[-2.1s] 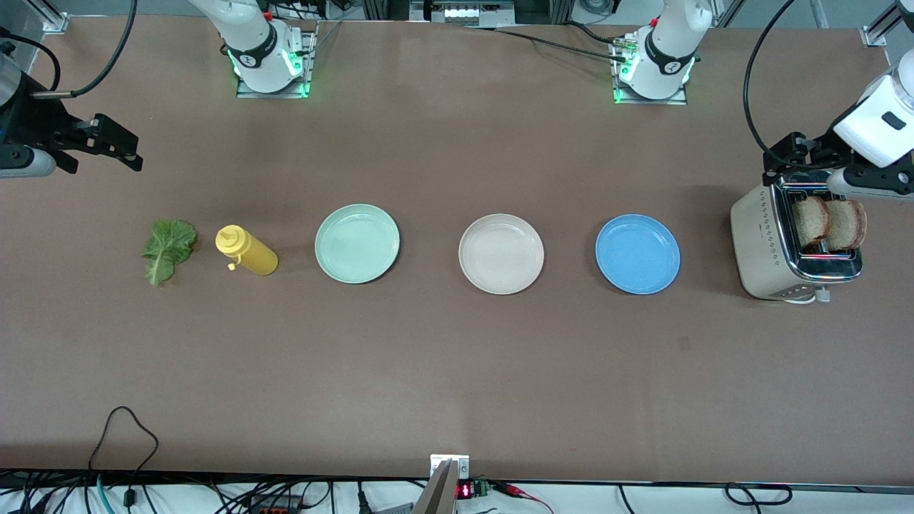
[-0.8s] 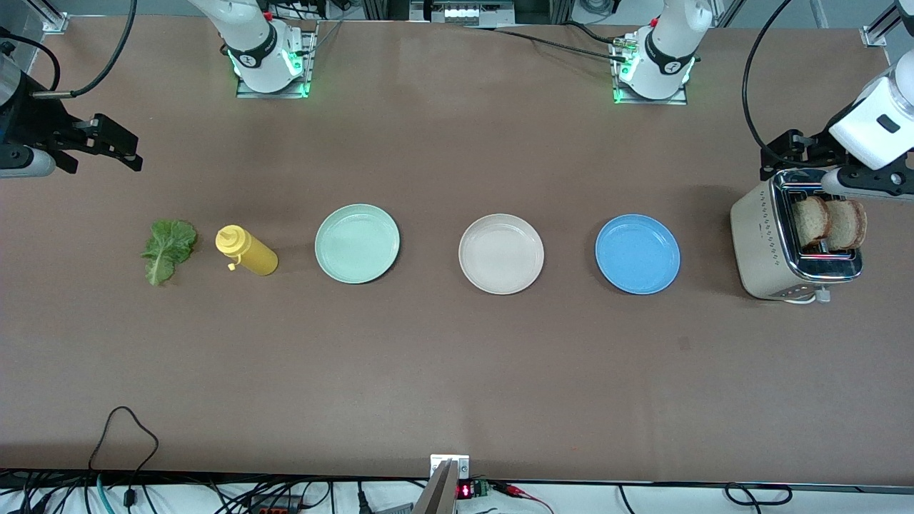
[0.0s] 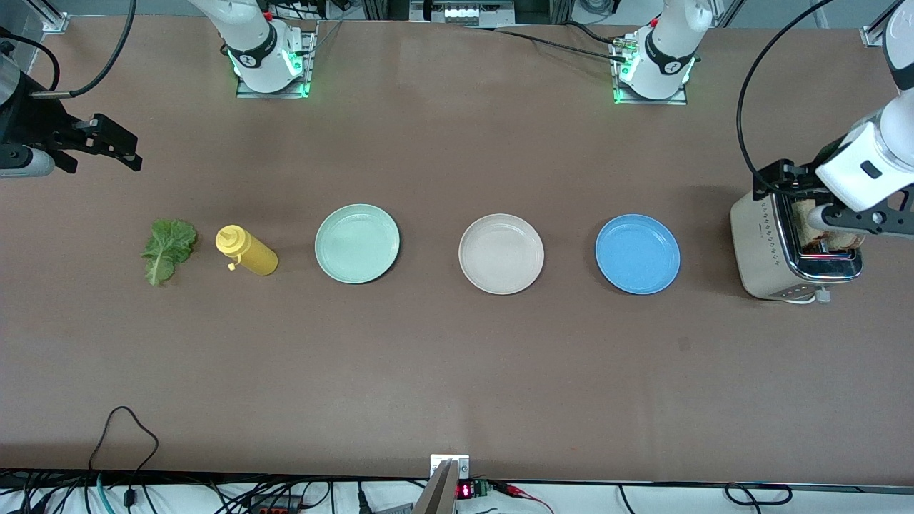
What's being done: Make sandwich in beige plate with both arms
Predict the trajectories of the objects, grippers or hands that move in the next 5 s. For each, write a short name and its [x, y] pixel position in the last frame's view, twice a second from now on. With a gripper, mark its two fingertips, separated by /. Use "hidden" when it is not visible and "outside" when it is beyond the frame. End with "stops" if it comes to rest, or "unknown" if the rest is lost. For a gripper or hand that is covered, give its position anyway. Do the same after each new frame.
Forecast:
bread slice: [804, 223] [804, 223] [804, 223] [804, 224] [804, 225] [804, 226] [809, 222] [815, 220] [794, 224] [685, 226] [603, 236]
robot's left gripper: [757, 196]/[814, 202] [765, 213]/[822, 219] [812, 209]/[869, 215] [804, 218]/[855, 224] [799, 216]/[843, 221] [806, 213]/[828, 215] [815, 213]/[819, 214] [837, 200]/[841, 200] [813, 202]/[817, 203] [702, 206]/[706, 207] [581, 217]/[583, 219]

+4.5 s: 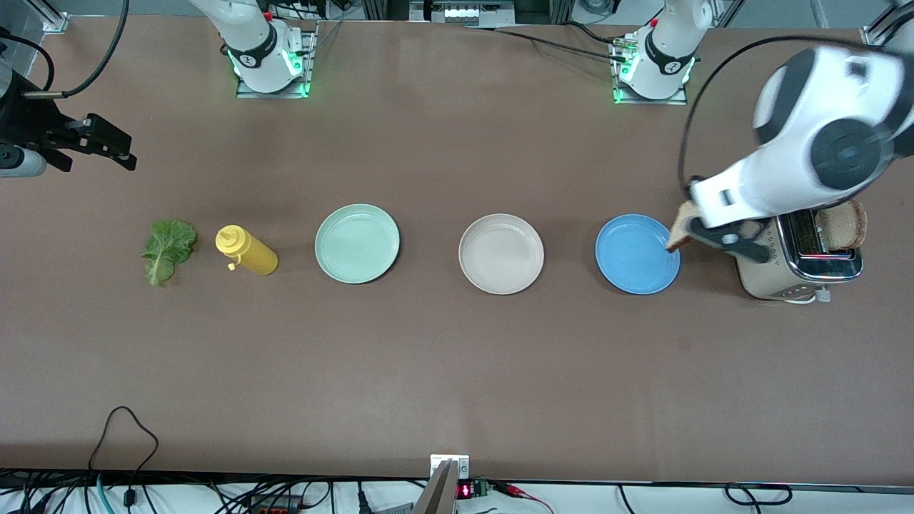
bread slice: [688, 226] [607, 235] [525, 245] [495, 248] [495, 248] stops
robot's left gripper: [708, 205]/[711, 206] [586, 217]/[589, 218] [513, 234]/[515, 234] [507, 238]/[509, 238] [515, 241]/[516, 242] [508, 240]/[512, 243] [521, 236]/[539, 255] [576, 215]/[608, 239] [646, 209]/[692, 227] [697, 208]/[753, 223] [754, 202]/[811, 208]
robot's right gripper: [72, 167]/[131, 165] [72, 167]/[131, 166] [73, 167]/[131, 166] [86, 174]/[141, 168] [103, 206]/[146, 180] [132, 228]/[161, 193] [168, 248]/[186, 208] [207, 262]/[222, 224] [227, 268]/[241, 231] [237, 270]/[250, 234] [250, 273]/[263, 237]

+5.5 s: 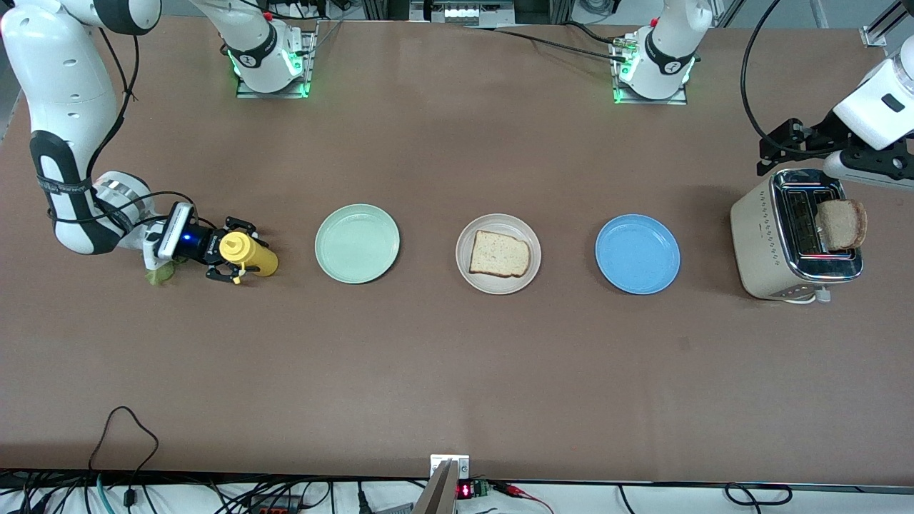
yellow mustard bottle: [249, 254] [249, 266] [257, 282] [295, 293] [351, 288] [394, 274] [415, 261] [436, 254] [445, 252] [430, 260] [410, 269]
robot's right gripper: [261, 269]/[268, 246] [267, 281]/[271, 263] [275, 297]/[279, 277] [303, 306]/[307, 286] [351, 304]/[356, 283] [384, 293]/[389, 274] [414, 278]/[419, 261] [436, 274]/[438, 258] [444, 272]/[444, 257] [441, 276]/[444, 262] [413, 289]/[420, 273]

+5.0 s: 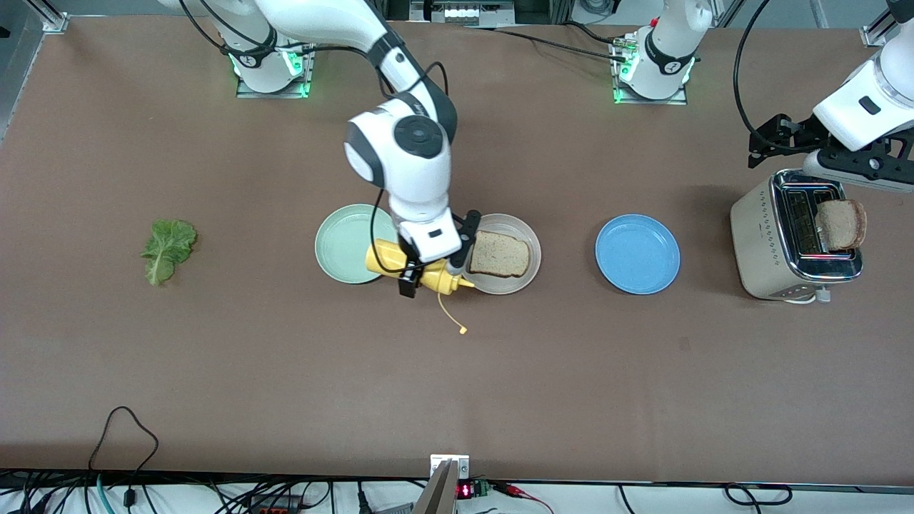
yellow mustard bottle: [413, 268] [368, 269] [320, 254] [251, 240] [246, 238] [248, 238] stops
robot's right gripper: [415, 290]/[422, 274] [373, 291]/[382, 272] [326, 273]/[334, 251] [265, 259]/[269, 237] [265, 252]/[268, 233] [266, 247]/[268, 230] [270, 244]/[273, 227] [266, 250]/[270, 223] [252, 256]/[258, 219] [218, 250]/[222, 213] [163, 252]/[166, 211]

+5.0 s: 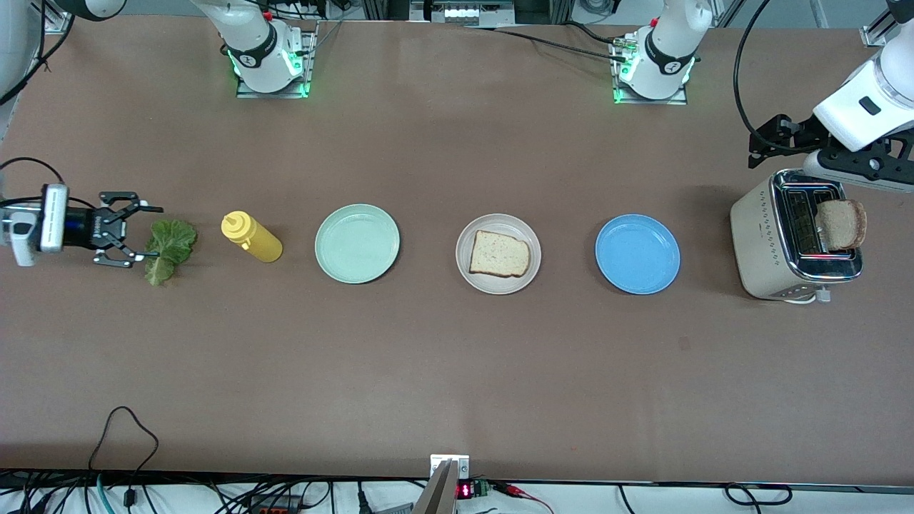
green lettuce leaf: [169, 248] [169, 248] [169, 248] [169, 248] [169, 248] [169, 248] [169, 248] [169, 248] [160, 255] [128, 239] [136, 225]
robot's right gripper: [159, 253]/[163, 212] [116, 267]/[121, 221] [84, 270]/[104, 227] [91, 267]/[129, 246] [103, 273]/[144, 265] [126, 271]/[166, 267] [134, 271]/[168, 268] [147, 270]/[159, 269] [144, 273]/[145, 273] [114, 260]/[116, 259] [126, 245]/[127, 244]

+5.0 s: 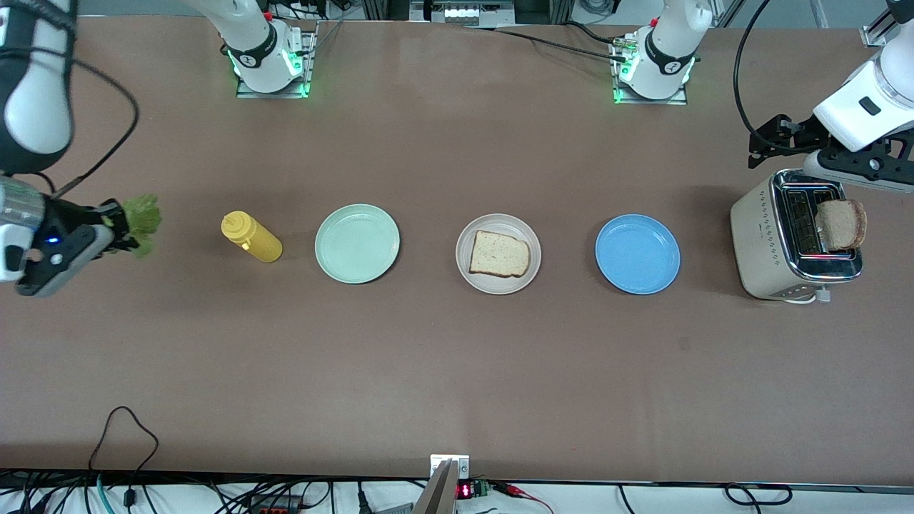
green lettuce leaf: [137, 224] [228, 222] [341, 233] [434, 250] [480, 252] [488, 255] stops
robot's right gripper: [131, 245]/[133, 244] [230, 236]/[231, 234] [344, 239]/[345, 237] [442, 256]/[443, 254] [492, 249]/[492, 248] [496, 254]/[497, 253] [504, 264]/[505, 262] [510, 273]/[522, 256] [483, 282]/[511, 251] [380, 301]/[418, 270] [258, 289]/[304, 264]

